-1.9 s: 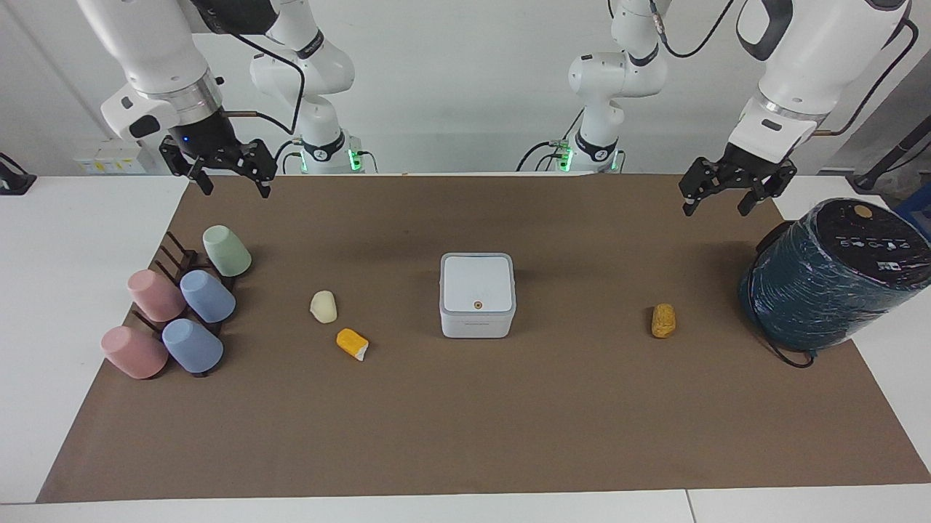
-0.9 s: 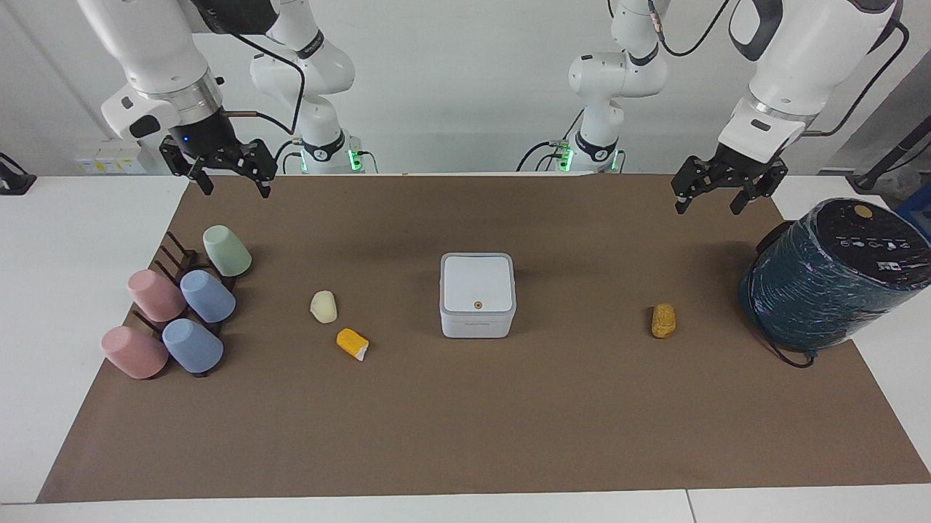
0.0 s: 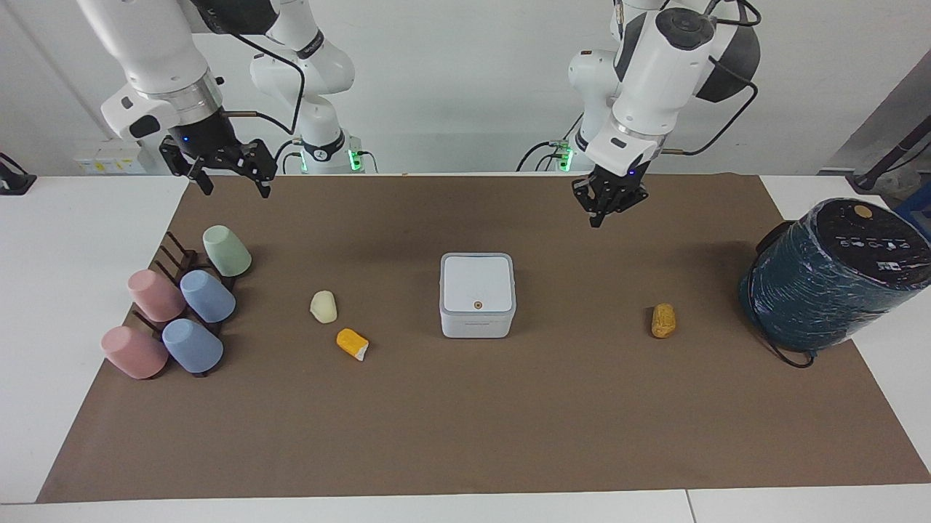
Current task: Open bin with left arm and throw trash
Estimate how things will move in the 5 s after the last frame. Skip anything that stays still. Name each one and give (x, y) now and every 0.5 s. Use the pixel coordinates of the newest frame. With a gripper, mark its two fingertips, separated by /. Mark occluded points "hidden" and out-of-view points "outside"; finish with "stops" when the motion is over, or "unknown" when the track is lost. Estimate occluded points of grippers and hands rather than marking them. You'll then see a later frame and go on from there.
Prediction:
cream-coloured lump: (323, 307) (323, 307) (323, 307) (323, 307) (323, 307) (323, 307) (323, 307) (323, 309) (337, 304) (394, 290) (445, 287)
robot's left gripper: (567, 231)/(568, 231) (514, 265)/(515, 265) (491, 278)/(492, 278) (476, 285)/(476, 285) (471, 288)/(471, 288) (528, 276)/(529, 276) (606, 292)/(613, 292) (625, 307)/(655, 306) (628, 304)/(669, 306) (638, 314)/(679, 319) (640, 322)/(678, 330)
robot's right gripper: (212, 191)/(265, 194) (212, 190)/(265, 193) (216, 200)/(268, 202) (256, 238)/(303, 238) (282, 273)/(327, 271) (290, 292)/(332, 287) (300, 305)/(333, 298) (316, 304)/(321, 303) (336, 297)/(338, 297) (394, 283)/(396, 283) (453, 279)/(455, 278)

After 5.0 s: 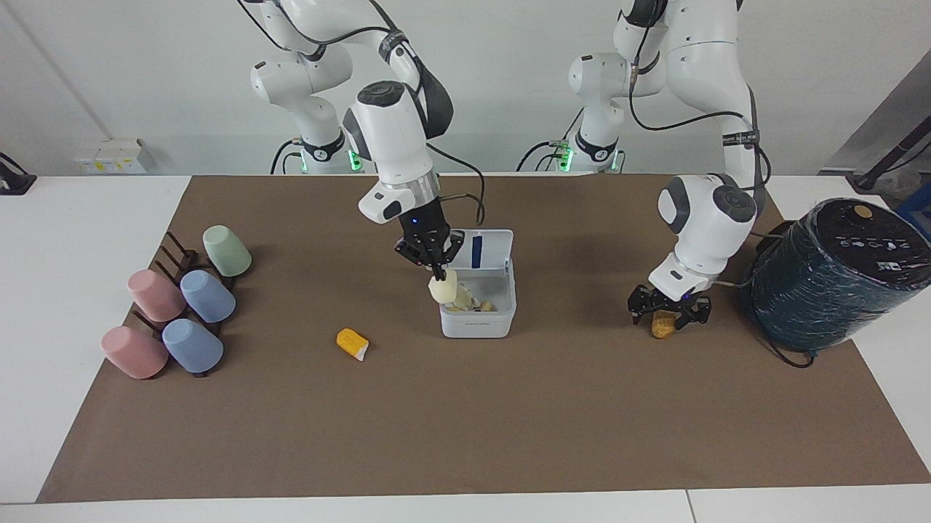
cream-coloured lump: (444, 286) (462, 292) (470, 295) stops
orange piece with white end: (352, 343) (352, 343) (352, 343) (352, 343) (352, 343) (352, 343) (352, 343) (352, 343) (374, 332) (418, 308) (457, 290)
golden-brown nugget: (663, 323) (668, 320) (676, 320) (676, 322) (633, 307) (556, 284) (497, 273) (472, 295) (468, 302) stops
robot's left gripper: (639, 323)/(677, 330) (648, 323)/(680, 330) (664, 322)/(694, 329) (669, 325)/(687, 330) (618, 310)/(637, 312) (525, 281)/(544, 281) (472, 277)/(490, 277) (466, 276)/(502, 276) (555, 272)/(590, 266) (694, 237)/(732, 232) (729, 213)/(772, 211)
robot's right gripper: (450, 279)/(452, 278) (458, 281)/(475, 280) (408, 296)/(454, 293) (370, 327)/(416, 318) (350, 344)/(390, 322) (336, 356)/(368, 327) (341, 356)/(362, 333) (346, 354)/(358, 340) (355, 345)/(371, 333) (408, 316)/(426, 307) (450, 295)/(468, 288)

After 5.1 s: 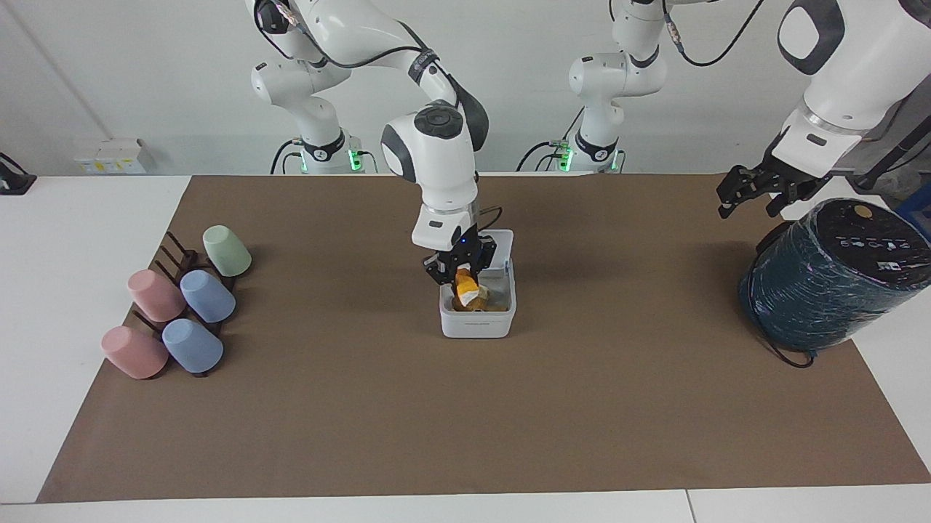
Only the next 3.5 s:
orange piece with white end: (465, 286) (463, 302) stops
robot's left gripper: (724, 215)/(769, 213) (716, 215)/(767, 214) (715, 211)/(768, 213) (714, 209)/(767, 212) (709, 209)/(761, 211) stops
robot's right gripper: (454, 293)/(472, 286) (456, 289)/(486, 279) (424, 295)/(469, 283) (351, 292)/(401, 286) (264, 252)/(315, 254) (211, 227)/(262, 234) (207, 206)/(258, 213) (223, 200)/(275, 205)

